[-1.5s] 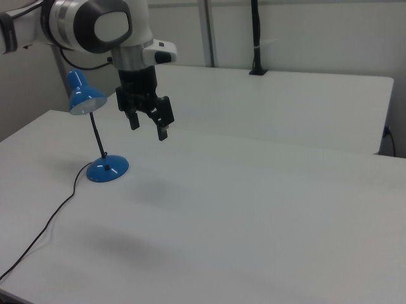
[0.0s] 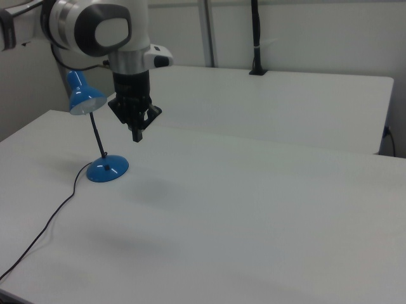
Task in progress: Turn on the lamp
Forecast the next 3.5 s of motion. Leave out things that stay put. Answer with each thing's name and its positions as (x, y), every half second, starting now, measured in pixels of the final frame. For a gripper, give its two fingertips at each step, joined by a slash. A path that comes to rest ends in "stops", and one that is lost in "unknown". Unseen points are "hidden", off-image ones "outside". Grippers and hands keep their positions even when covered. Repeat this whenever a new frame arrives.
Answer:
gripper: (140, 140)/(139, 140) (129, 144)/(129, 144) (115, 158)/(114, 158) (106, 164)/(106, 164) (107, 165)/(106, 166) (107, 164)/(106, 164) (118, 162)/(117, 162) (134, 153)/(131, 152)

